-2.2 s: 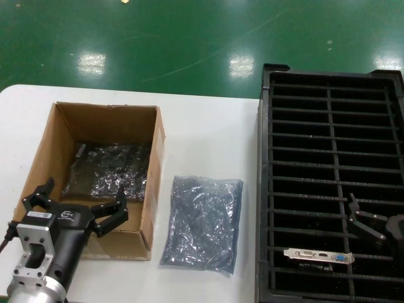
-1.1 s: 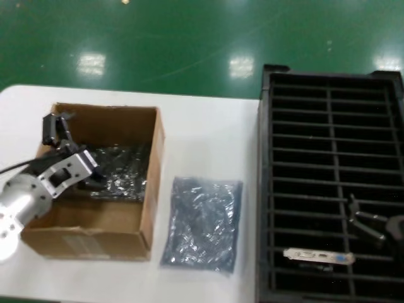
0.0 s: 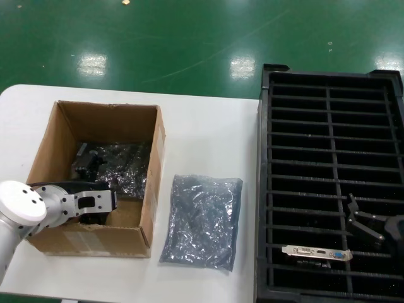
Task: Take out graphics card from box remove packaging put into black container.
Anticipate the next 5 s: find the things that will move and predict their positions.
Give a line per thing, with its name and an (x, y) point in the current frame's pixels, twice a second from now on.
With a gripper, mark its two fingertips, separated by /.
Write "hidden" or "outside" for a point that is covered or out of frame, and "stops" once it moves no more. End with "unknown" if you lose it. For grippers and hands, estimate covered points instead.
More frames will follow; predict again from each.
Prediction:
graphics card: (104, 170) (104, 170) (106, 167) (109, 163) (109, 155) (104, 132) (105, 121) (122, 154) (124, 157) stops
gray anti-static bag: (109, 171) (109, 171) (111, 168) (112, 164) (113, 157) (108, 131) (112, 120) (132, 154) (134, 157) stops
robot's left gripper: (105, 166)/(110, 211) (106, 164)/(110, 207) (106, 163)/(109, 193) (104, 171)/(105, 176) (102, 149)/(102, 152) (91, 112)/(92, 116) (86, 101)/(87, 105) (114, 139)/(115, 143) stops
robot's right gripper: (354, 196)/outside (354, 196)/outside (354, 196)/outside (354, 196)/outside (354, 196)/outside (354, 196)/outside (354, 196)/outside (354, 196)/outside (352, 173)/outside (265, 148)/(332, 126) (209, 178)/(255, 147)

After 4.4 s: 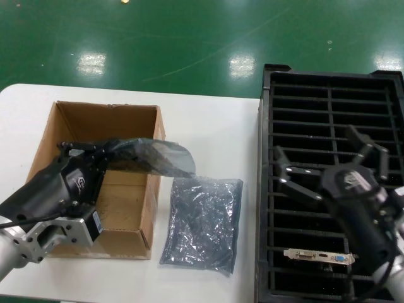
robot's right gripper: (281, 149)/(349, 131) (219, 170)/(270, 139) (187, 184)/(212, 161) (182, 171)/(192, 161) (186, 166)/(188, 163) (171, 170)/(173, 167) (162, 164)/(164, 162) (156, 164)/(157, 161) (152, 166)/(156, 159) (145, 161)/(154, 147) (146, 158)/(151, 150)

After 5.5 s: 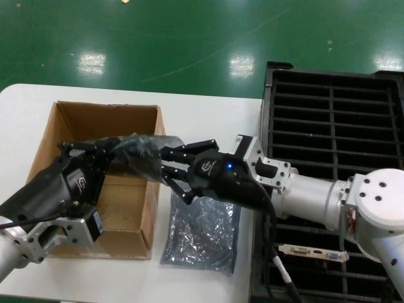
graphics card: (126, 160) (139, 155) (165, 148) (231, 149) (278, 157) (283, 176) (290, 191) (301, 198) (313, 204) (316, 207) (312, 209)
gray anti-static bag: (131, 157) (130, 153) (134, 142) (136, 136) stops
robot's right gripper: (149, 160)/(153, 153) (163, 153)/(167, 147) (189, 150)/(194, 143) (259, 154)/(263, 145) (308, 153)/(312, 144) (306, 162)/(310, 153) (316, 180)/(318, 171) (332, 196)/(333, 187) (338, 200)/(339, 191) (338, 198)/(339, 190) (329, 201)/(330, 193)

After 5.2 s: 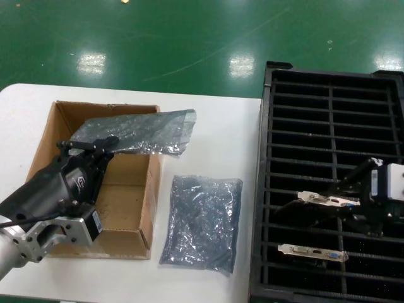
graphics card: (311, 210) (304, 216) stops
gray anti-static bag: (136, 133) (136, 133) (145, 135) (169, 136) (223, 142) (206, 179) (184, 215) (154, 240) (157, 238) stops
robot's left gripper: (115, 140)/(116, 144) (115, 140)/(116, 144) (115, 140)/(116, 144) (143, 147)/(145, 150) (204, 157)/(208, 159) (195, 186)/(198, 186) (180, 186)/(191, 185) (136, 131)/(163, 131) (38, 53)/(102, 75) (50, 65)/(123, 90) (60, 84)/(132, 106)
robot's right gripper: (324, 202)/(324, 194) (322, 205)/(323, 182) (346, 137)/(372, 97) (379, 129)/outside (378, 132)/outside (378, 132)/outside (378, 132)/outside (378, 132)/outside (376, 133)/outside (359, 140)/outside (348, 148)/outside

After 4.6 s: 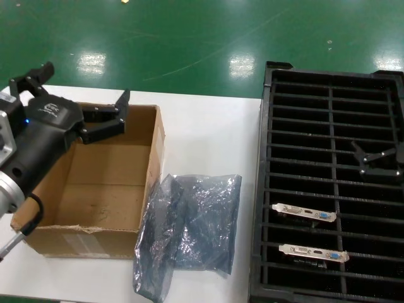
robot's left gripper: (52, 68)/(126, 93) (61, 88)/(133, 110) (62, 116)/(132, 132) (58, 152)/(126, 162) (54, 183)/(121, 188) stops
robot's right gripper: (356, 141)/outside (347, 150)/outside (345, 161)/outside (349, 177)/outside (354, 192)/outside stops

